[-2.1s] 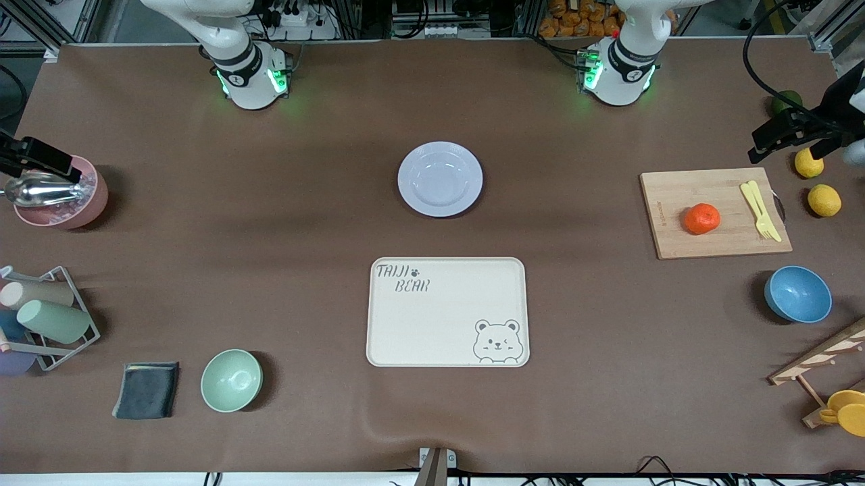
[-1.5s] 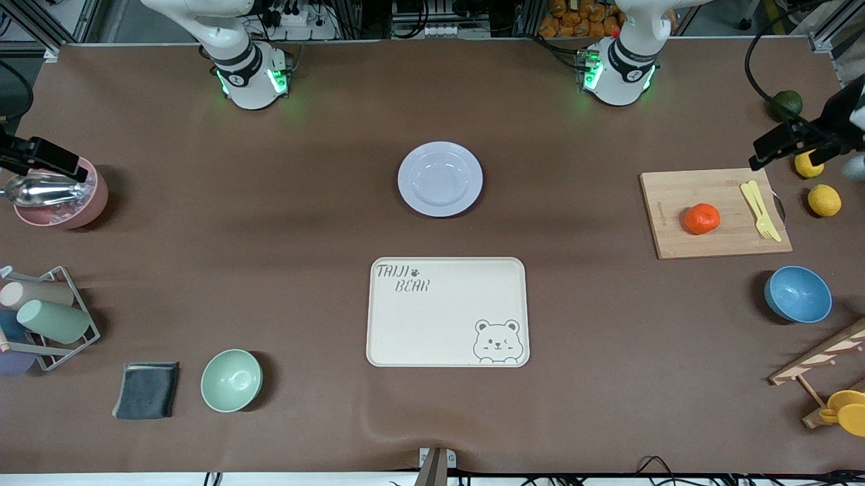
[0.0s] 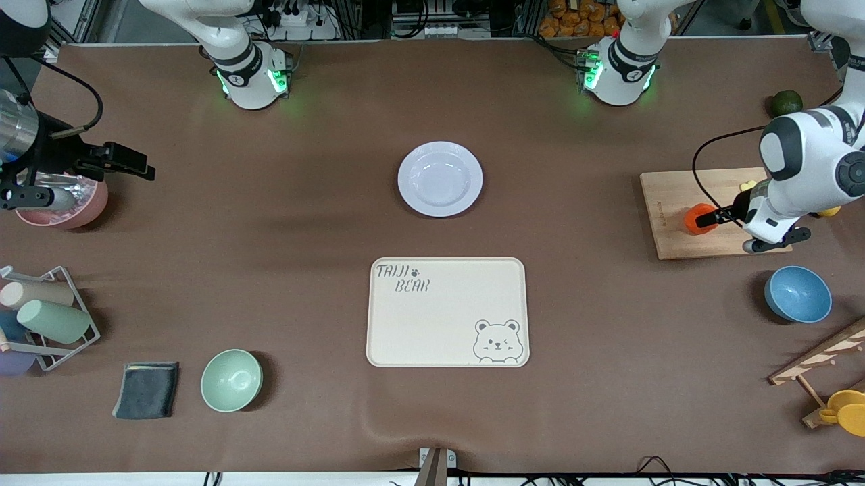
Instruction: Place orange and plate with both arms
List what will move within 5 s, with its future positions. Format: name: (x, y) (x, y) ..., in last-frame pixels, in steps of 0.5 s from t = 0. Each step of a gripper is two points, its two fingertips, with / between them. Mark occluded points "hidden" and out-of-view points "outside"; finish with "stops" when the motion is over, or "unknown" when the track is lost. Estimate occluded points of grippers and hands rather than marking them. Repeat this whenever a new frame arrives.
orange: (701, 219) (701, 219) (701, 220) (690, 228) (649, 246) hidden hidden hidden hidden (441, 184) (441, 184)
robot's left gripper: (701, 223)/(733, 214) (694, 224)/(726, 215) (690, 223)/(715, 216) (686, 232)/(711, 226) (613, 244)/(643, 242) (478, 210)/(506, 206) (433, 188)/(457, 182) (432, 187)/(455, 180) (425, 190)/(455, 179) (463, 237)/(495, 218) (546, 264)/(584, 241)
robot's right gripper: (105, 175)/(152, 175) (110, 176)/(156, 175) (120, 180)/(166, 179) (146, 196)/(191, 192) (191, 197)/(230, 190) (243, 206)/(273, 204) (304, 202)/(332, 201) (311, 192)/(336, 188) (336, 182)/(356, 177) (372, 173)/(393, 168) (394, 172)/(413, 168)

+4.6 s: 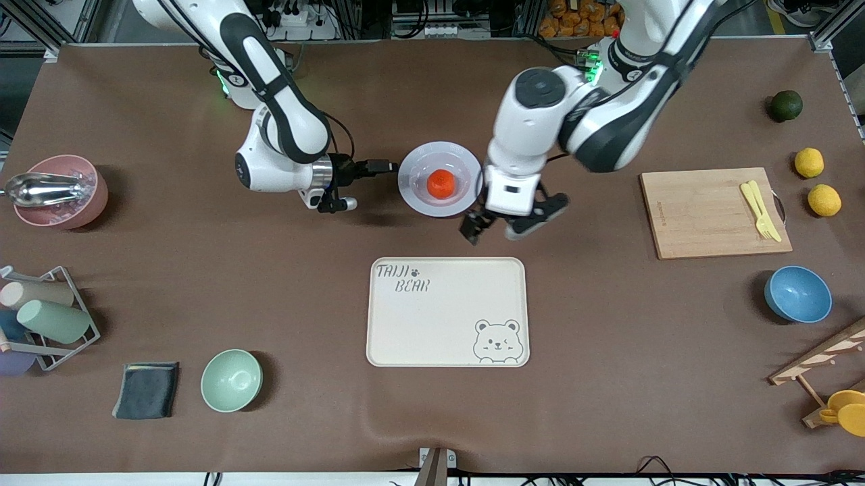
orange: (441, 184) (441, 184) (441, 184) (441, 184) (450, 194) (446, 228) (442, 263) (439, 296) (447, 306) stops
white plate: (439, 178) (439, 178) (439, 178) (440, 178) (447, 181) (444, 216) (441, 251) (439, 285) (447, 295) stops
robot's left gripper: (474, 242)/(506, 222) (554, 266)/(592, 243) (583, 264)/(625, 245) (645, 240)/(692, 227) (711, 177)/(766, 174) (717, 153)/(773, 151) (730, 165)/(786, 162) stops
robot's right gripper: (375, 172)/(396, 167) (396, 172)/(415, 167) (400, 177)/(420, 172) (409, 181)/(422, 179) (421, 178)/(423, 178) (426, 198)/(428, 197) (411, 246)/(413, 244) (406, 286)/(409, 285) (416, 293)/(418, 293) (409, 297)/(424, 295) (380, 308)/(405, 302)

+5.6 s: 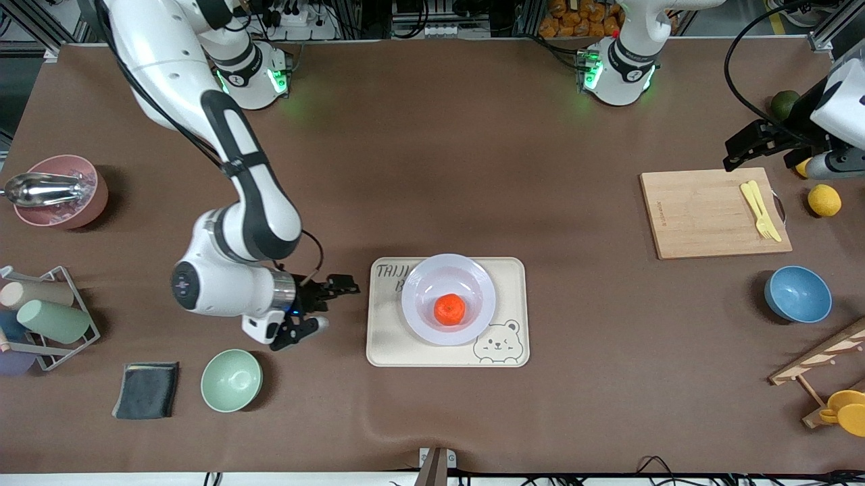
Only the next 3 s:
robot's left gripper: (728, 167)/(784, 163) (735, 162)/(792, 158) (738, 160)/(795, 156) stops
robot's right gripper: (327, 306)/(356, 290) (227, 274)/(260, 256) (102, 222)/(154, 211) (23, 162)/(79, 167) (32, 155)/(88, 162) (37, 156)/(93, 162) (44, 158)/(100, 163)

